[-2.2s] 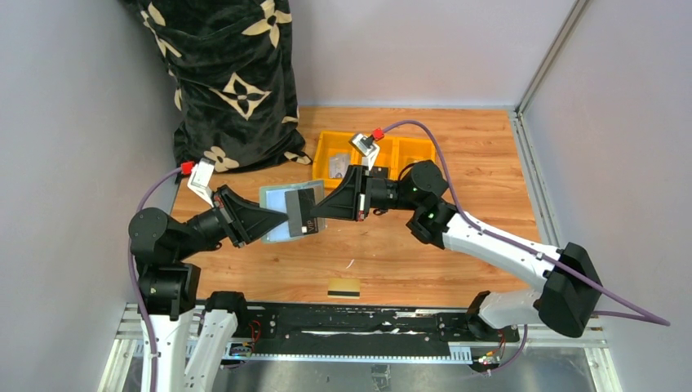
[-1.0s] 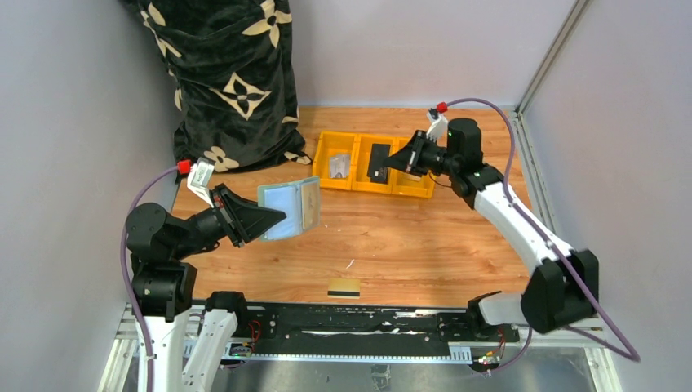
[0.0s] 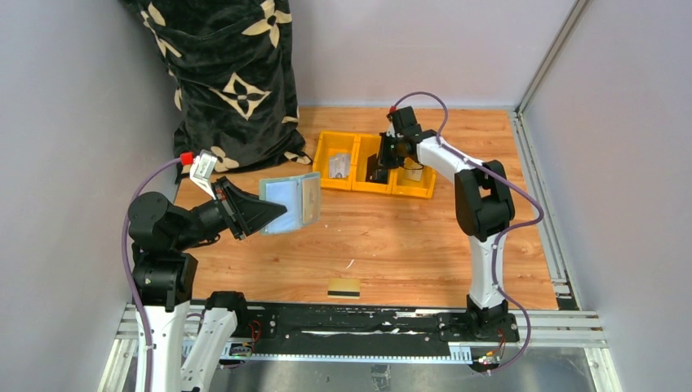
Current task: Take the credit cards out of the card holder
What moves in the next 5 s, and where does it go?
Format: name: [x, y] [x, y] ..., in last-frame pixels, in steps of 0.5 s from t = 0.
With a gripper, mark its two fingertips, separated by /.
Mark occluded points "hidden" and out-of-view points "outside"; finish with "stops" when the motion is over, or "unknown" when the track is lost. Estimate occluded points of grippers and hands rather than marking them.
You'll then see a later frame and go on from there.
light blue card holder: [291, 204] [291, 202] [291, 202] [291, 202] [290, 202] [290, 202] [291, 201] [294, 201] [297, 206] [301, 221] [296, 235]
gold credit card: [311, 198] [311, 196] [312, 196] [313, 197] [314, 197] [314, 197] [316, 197] [319, 197] [320, 201] [319, 213] [309, 225]
robot's left gripper: [285, 206]/[285, 206] [285, 204]/[285, 205] [285, 205]/[285, 206] [284, 207]/[285, 208] [283, 204]/[283, 205] [282, 206]/[283, 207] [282, 205]/[282, 206] [281, 207]/[281, 208] [280, 201]/[284, 214] [267, 192]/[282, 219] [279, 200]/[291, 228]
robot's right gripper: [375, 166]/[375, 166] [382, 174]/[382, 174] [371, 167]/[388, 167] [339, 155]/[353, 153] [324, 209]/[322, 200] [319, 215]/[314, 208] [309, 224]/[309, 215] [313, 215]/[310, 212] [318, 216]/[318, 215] [328, 223]/[328, 221] [316, 241]/[316, 240]

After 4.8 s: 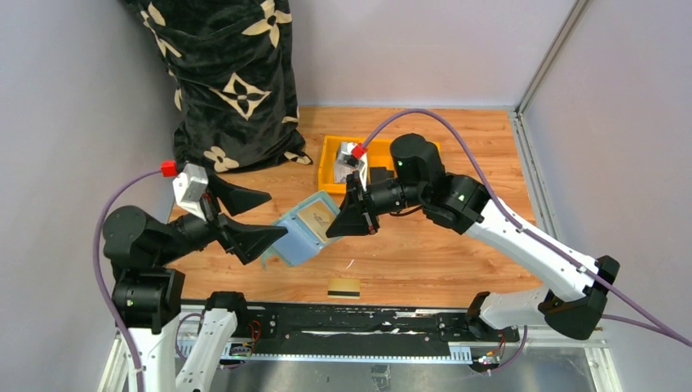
light blue card holder: [304, 230] [290, 231] [281, 225] [280, 215] [281, 205] [286, 212] [291, 221] [293, 223] [294, 222] [296, 214] [298, 204]
gold credit card: [318, 220] [304, 221] [294, 214] [291, 203] [288, 191] [288, 198] [289, 208] [289, 211] [289, 209] [289, 203] [289, 194]
robot's left gripper: [271, 196]/[286, 226] [285, 207]/[294, 231] [293, 218]/[293, 218] [291, 199]/[292, 199] [285, 190]/[286, 190] [283, 189]/[284, 190] [291, 189]/[295, 195] [300, 201]/[301, 203] [300, 201]/[300, 202] [298, 192]/[299, 193] [294, 177]/[295, 178]
robot's right gripper: [326, 234]/[326, 232] [304, 238]/[304, 237] [297, 225]/[298, 216] [302, 201]/[300, 191] [303, 190]/[299, 185] [298, 192]/[298, 192] [298, 205]/[298, 205] [301, 210]/[301, 210] [299, 210]/[299, 203] [305, 190]/[303, 177] [310, 177]/[305, 164]

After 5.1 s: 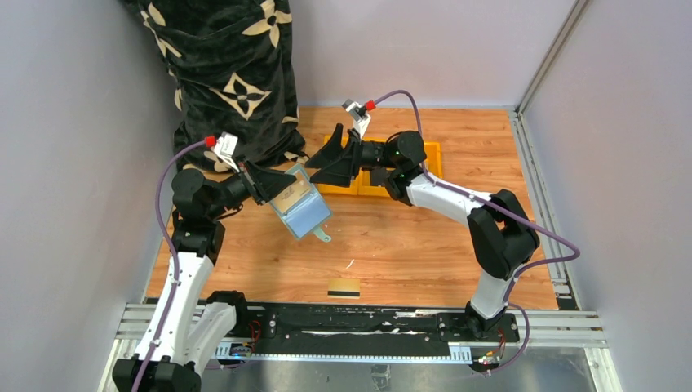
light blue card holder: [298, 201] [300, 199] [301, 195] [302, 200] [305, 206] [311, 213] [314, 219] [310, 193] [306, 181] [301, 181] [296, 181]
gold credit card: [289, 192] [290, 189] [290, 184] [291, 190] [292, 197] [296, 208] [298, 217] [294, 195] [290, 183] [288, 185] [284, 184]
robot's left gripper: [294, 176]/[295, 176] [294, 171]/[295, 172] [293, 167]/[293, 167] [293, 170]/[294, 170] [295, 179]/[296, 180] [300, 207]/[301, 210] [300, 226]/[300, 227] [297, 199]/[297, 199] [295, 187]/[295, 187] [293, 190]/[293, 190] [290, 189]/[290, 189]
robot's right gripper: [311, 177]/[305, 165] [312, 182]/[306, 168] [309, 190]/[304, 176] [304, 182]/[304, 182] [306, 192]/[306, 192] [310, 208]/[310, 208] [308, 214]/[307, 211] [319, 177]/[323, 163] [312, 196]/[314, 188] [303, 197]/[305, 190] [296, 191]/[297, 189]

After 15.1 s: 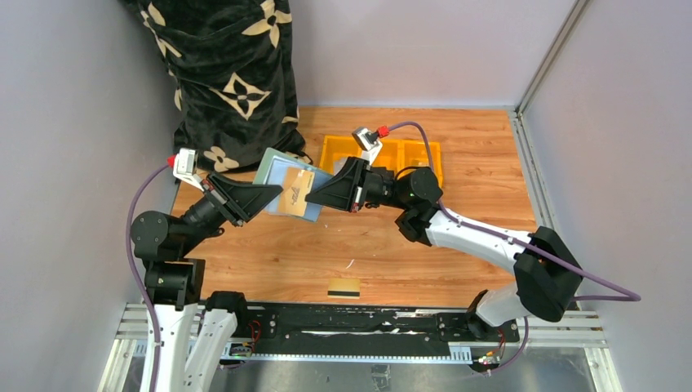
light blue card holder: [292, 185] [288, 183] [287, 183] [285, 178] [285, 176] [287, 179] [290, 183] [294, 189] [297, 197] [299, 201] [301, 204]
gold credit card: [295, 192] [294, 189] [295, 189] [358, 164] [416, 165] [421, 169] [419, 173] [419, 174] hidden hidden hidden
robot's left gripper: [280, 186]/[280, 186] [277, 182]/[277, 182] [277, 184]/[277, 184] [272, 180]/[272, 180] [273, 177]/[274, 177] [276, 180]/[276, 181] [277, 183]/[278, 183] [281, 192]/[281, 192] [284, 198]/[284, 199] [284, 201]/[285, 201] [281, 195]/[283, 199]
robot's right gripper: [306, 196]/[306, 196] [304, 192]/[302, 190] [301, 188]/[301, 188] [360, 167]/[360, 167] [423, 158]/[423, 158] [417, 161]/[417, 161] [406, 164]/[423, 166] [365, 152]/[381, 146] [331, 200]/[327, 177] [312, 200]/[312, 199] [311, 202]/[311, 202]

